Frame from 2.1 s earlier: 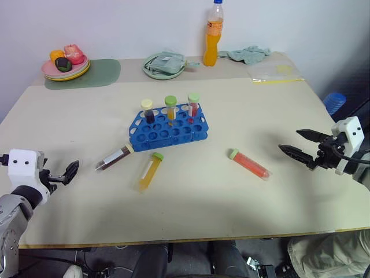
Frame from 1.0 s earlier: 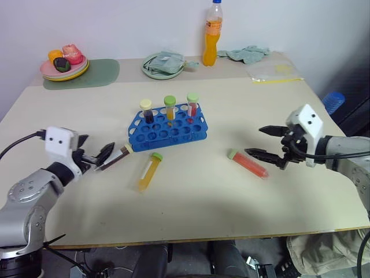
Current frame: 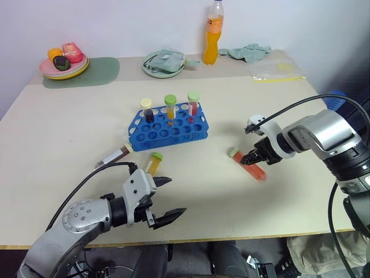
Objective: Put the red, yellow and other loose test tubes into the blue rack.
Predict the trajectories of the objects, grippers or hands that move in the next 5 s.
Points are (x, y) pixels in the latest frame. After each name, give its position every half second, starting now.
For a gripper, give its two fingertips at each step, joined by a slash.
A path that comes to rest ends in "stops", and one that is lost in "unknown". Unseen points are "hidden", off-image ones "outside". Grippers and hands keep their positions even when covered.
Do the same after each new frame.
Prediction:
red liquid test tube with light green cap: (247, 164) (218, 127) (198, 101) (199, 109) (198, 110) (198, 110) (198, 110) (198, 110) (197, 110) (197, 112) (197, 117)
left gripper: (172, 180)/(187, 209) (158, 166)/(176, 186) (129, 141)/(153, 152) (132, 140)/(155, 152) (134, 141)/(157, 152) (134, 141)/(157, 152) (136, 141)/(159, 153) (138, 142)/(160, 153) stops
right gripper: (240, 162)/(249, 154) (212, 127)/(219, 118) (193, 97)/(205, 95) (194, 104)/(205, 103) (191, 106)/(204, 103) (184, 107)/(206, 99) (185, 107)/(205, 102) (186, 107)/(204, 104) (190, 108)/(203, 105) (191, 110)/(202, 107) (188, 115)/(203, 107)

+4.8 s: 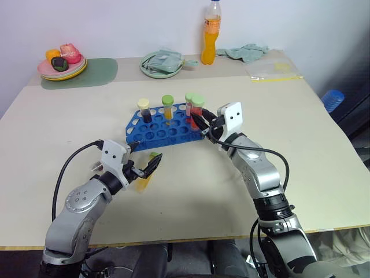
red liquid test tube with light green cap: (197, 113) (197, 123) stops
yellow liquid test tube with green cap: (150, 172) (150, 172) (150, 172) (150, 172) (151, 163) (153, 151) (155, 140) (161, 121) (175, 116) (178, 120) (176, 125)
left gripper: (140, 141)/(162, 153) (140, 140)/(162, 152) (142, 151)/(158, 159) (145, 162)/(154, 166) (148, 153)/(158, 157) (150, 141)/(160, 146) (151, 129)/(162, 134) (156, 110)/(168, 114) (171, 107)/(182, 110) (166, 103)/(181, 109) (151, 97)/(175, 105)
right gripper: (191, 112)/(202, 108) (184, 118)/(205, 106) (198, 136)/(214, 118) (212, 154)/(224, 130) (207, 156)/(218, 132) (202, 158)/(213, 134) (197, 159)/(209, 135) (192, 155)/(206, 134) (189, 158)/(204, 138) (188, 159)/(203, 139) (187, 160)/(201, 139)

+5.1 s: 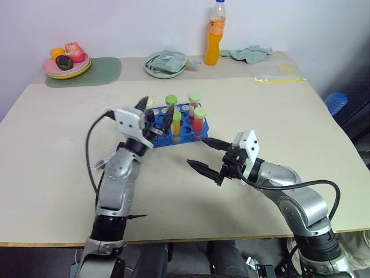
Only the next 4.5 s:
dark liquid test tube with cream cap: (114, 158) (113, 158) (111, 158) (112, 154) (127, 134) (142, 114) (147, 118) (151, 122) (149, 127) (149, 127)
left gripper: (148, 96)/(174, 104) (99, 112)/(122, 123) (109, 149)/(122, 159) (110, 149)/(117, 155) (122, 130)/(132, 135) (135, 111)/(148, 114) (140, 114)/(152, 117) (145, 117)/(157, 120) (98, 108)/(127, 116) (65, 147)/(91, 155)
right gripper: (187, 160)/(201, 140) (186, 161)/(200, 140) (183, 163)/(196, 140) (183, 163)/(196, 141) (182, 164)/(195, 142) (182, 165)/(194, 142) (183, 165)/(195, 142) (183, 164)/(195, 142) (203, 159)/(215, 137) (258, 153)/(275, 136)

